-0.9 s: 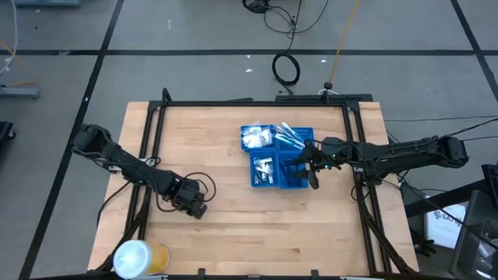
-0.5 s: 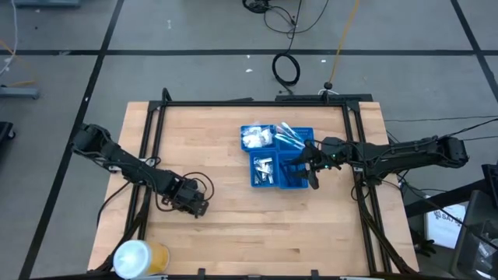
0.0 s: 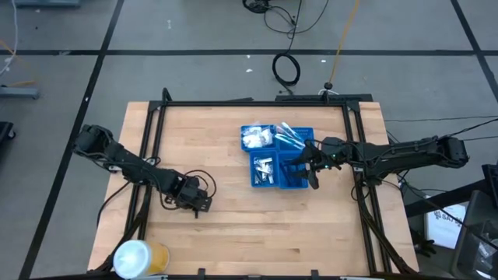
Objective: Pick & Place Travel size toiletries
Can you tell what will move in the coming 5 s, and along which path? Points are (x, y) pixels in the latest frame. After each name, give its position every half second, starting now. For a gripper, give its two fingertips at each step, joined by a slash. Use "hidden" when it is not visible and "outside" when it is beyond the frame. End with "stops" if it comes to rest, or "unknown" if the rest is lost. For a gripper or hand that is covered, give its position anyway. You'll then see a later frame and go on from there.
dark disposable razor: hidden hidden hidden hidden (249, 169) (268, 170) (274, 172) (275, 172) (280, 171) (287, 169) (291, 169)
robot's left gripper: (192, 208)/(199, 209) (187, 210)/(192, 212) (194, 205)/(194, 206) (213, 188)/(213, 188) (247, 171)/(247, 171) (270, 173)/(270, 173) (272, 174)/(272, 174) (271, 173)/(271, 173) (264, 164)/(266, 173) (244, 156)/(246, 167) (242, 158)/(244, 169)
robot's right gripper: (289, 172)/(289, 164) (289, 173)/(289, 164) (289, 172)/(289, 164) (289, 172)/(288, 163) (282, 168)/(281, 158) (277, 172)/(275, 162) (271, 173)/(269, 163) (269, 169)/(268, 167) (273, 165)/(273, 164) (294, 165)/(294, 164) (291, 168)/(292, 162)

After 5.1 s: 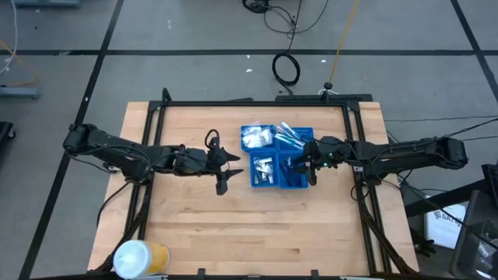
robot's left gripper: (242, 158)/(244, 168) (237, 157)/(240, 167) (210, 150)/(213, 161) (198, 150)/(200, 159) stops
robot's right gripper: (290, 168)/(291, 161) (291, 171)/(292, 160) (313, 170)/(309, 156) (333, 160)/(331, 146) (317, 161)/(317, 147) (311, 166)/(312, 153) stops

